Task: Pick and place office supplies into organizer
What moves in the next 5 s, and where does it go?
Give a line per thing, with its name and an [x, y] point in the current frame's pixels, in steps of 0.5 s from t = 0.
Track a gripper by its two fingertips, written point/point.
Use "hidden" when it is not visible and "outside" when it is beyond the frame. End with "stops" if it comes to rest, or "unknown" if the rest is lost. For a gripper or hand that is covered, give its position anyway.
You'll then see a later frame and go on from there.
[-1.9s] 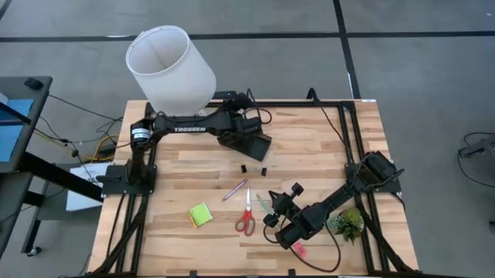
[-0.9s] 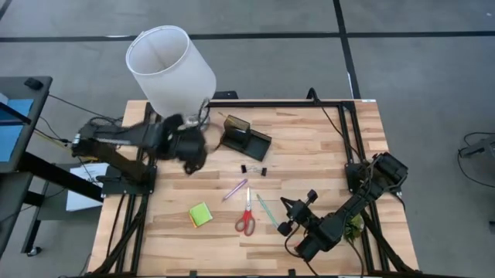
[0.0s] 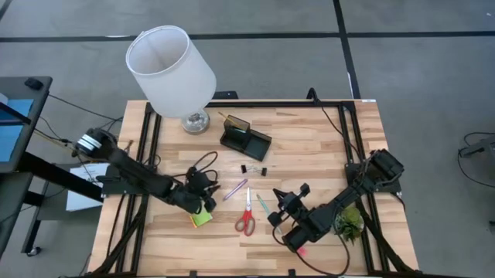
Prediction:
robot's left gripper: [218, 183]/[220, 186] [226, 188]/[228, 191] [228, 189]/[230, 192] [230, 189]/[231, 193] [229, 184]/[232, 192] [228, 184]/[231, 191] [232, 186]/[237, 193] [227, 190]/[231, 197] [227, 188]/[231, 194] [228, 190]/[229, 191] [231, 190]/[232, 191]

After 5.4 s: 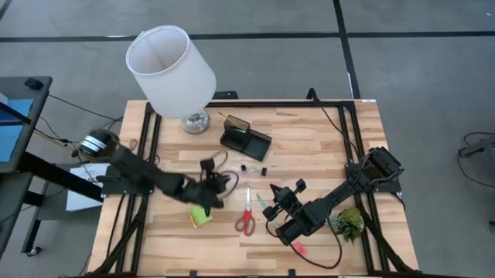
purple pen: [234, 176] [231, 137] hidden hidden hidden hidden hidden [234, 126] stops
robot's left gripper: [230, 175]/[230, 176] [225, 130]/[225, 131] [222, 123]/[221, 124] [226, 122]/[225, 123] [229, 124]/[227, 126] [229, 118]/[227, 119] [233, 117]/[230, 118] [231, 105]/[230, 108] [220, 116]/[220, 120] [217, 120]/[217, 124] [214, 121]/[214, 125]
robot's right gripper: [270, 184]/[270, 184] [269, 185]/[269, 185] [269, 184]/[269, 184] [268, 183]/[268, 183] [267, 180]/[267, 180] [267, 181]/[267, 181] [267, 181]/[267, 181] [271, 198]/[271, 198] [268, 205]/[268, 205] [265, 211]/[265, 211] [263, 210]/[263, 209]

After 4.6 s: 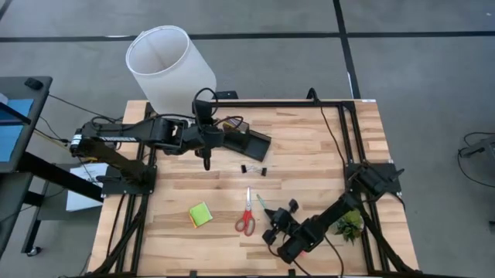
robot's left gripper: [217, 120]/[217, 124] [213, 122]/[213, 125] [213, 122]/[213, 125] [213, 122]/[213, 125] [213, 122]/[213, 125] [213, 123]/[213, 127] [214, 125]/[214, 129] [213, 125]/[213, 129] [213, 125]/[213, 129] [211, 121]/[212, 125] [207, 113]/[208, 117]
robot's right gripper: [264, 210]/[265, 210] [262, 210]/[263, 210] [260, 211]/[260, 211] [257, 210]/[260, 205] [261, 203]/[264, 200] [265, 202]/[269, 199] [262, 206]/[265, 203] [264, 205]/[267, 203] [264, 203]/[265, 202] [261, 201]/[262, 201] [260, 199]/[260, 199]

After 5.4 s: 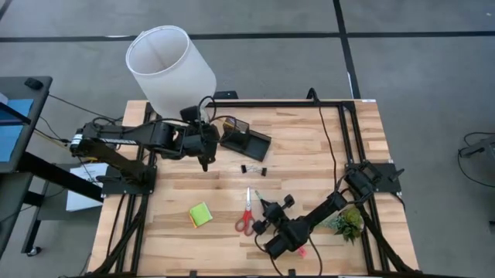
teal pen: [266, 207] [265, 207] [265, 208] [271, 211] [270, 214] [270, 218] [272, 219] [274, 219] stops
robot's right gripper: [261, 200]/[261, 200] [258, 200]/[262, 197] [259, 205]/[263, 201] [268, 208]/[272, 204] [272, 224]/[276, 220] [272, 233]/[275, 229] [276, 235]/[279, 230] [277, 236]/[280, 231] [278, 235]/[281, 230] [279, 232]/[283, 228] [279, 224]/[283, 220]

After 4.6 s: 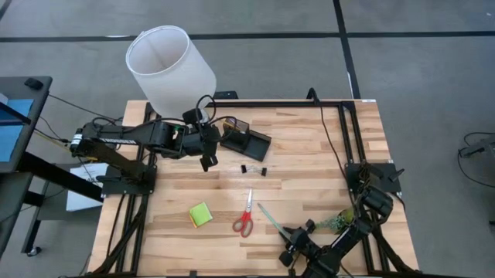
robot's left gripper: [214, 131]/[216, 135] [214, 134]/[216, 138] [243, 170]/[243, 174] [253, 192]/[252, 196] [264, 198]/[262, 202] [262, 203]/[260, 206] [259, 202]/[258, 206] [259, 204]/[257, 207] [258, 204]/[258, 204] [260, 210]/[260, 210] [267, 214]/[266, 214]
robot's right gripper: [279, 231]/[283, 227] [279, 224]/[282, 220] [280, 227]/[283, 222] [280, 226]/[283, 222] [280, 225]/[282, 222] [280, 224]/[281, 223] [280, 224]/[281, 223] [279, 223]/[280, 221] [278, 224]/[281, 221] [276, 221]/[280, 217] [276, 221]/[279, 217]

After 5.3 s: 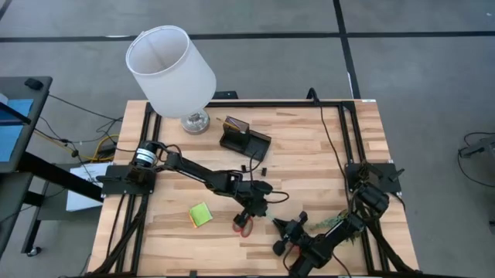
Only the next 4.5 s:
teal pen: [272, 219] [270, 216] [268, 213] [267, 212] [267, 212] [267, 212] [271, 213] [273, 209] stops
robot's left gripper: [265, 215]/[265, 215] [262, 208]/[262, 208] [260, 198]/[257, 203] [254, 200]/[253, 202] [256, 204]/[256, 204] [258, 207]/[258, 207] [260, 206]/[260, 206] [263, 192]/[263, 192] [260, 206]/[260, 206] [265, 196]/[263, 201]
robot's right gripper: [276, 220]/[276, 220] [274, 215]/[274, 215] [273, 215]/[273, 215] [273, 215]/[273, 215] [271, 213]/[272, 213] [263, 209]/[270, 203] [267, 206]/[269, 204] [269, 203]/[270, 201] stops

